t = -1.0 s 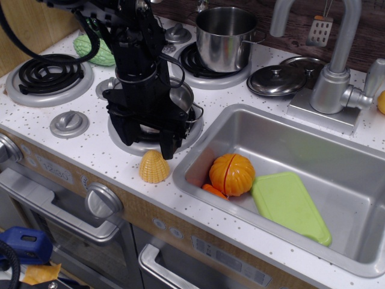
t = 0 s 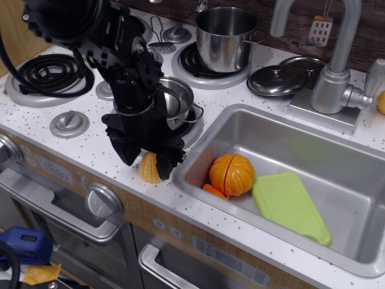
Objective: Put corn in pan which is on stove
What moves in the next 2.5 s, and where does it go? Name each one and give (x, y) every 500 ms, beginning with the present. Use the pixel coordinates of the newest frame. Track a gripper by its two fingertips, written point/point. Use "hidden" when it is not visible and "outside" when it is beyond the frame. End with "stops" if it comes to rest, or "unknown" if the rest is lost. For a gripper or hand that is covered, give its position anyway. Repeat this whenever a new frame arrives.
yellow toy corn piece: (154, 167) (147, 169) (142, 131) (146, 93) (146, 93) (147, 107)
black robot gripper: (129, 164)/(164, 178) (127, 168)/(155, 181) (123, 129)/(149, 144) (127, 89)/(148, 104) (128, 90)/(146, 104) (124, 90)/(147, 108)

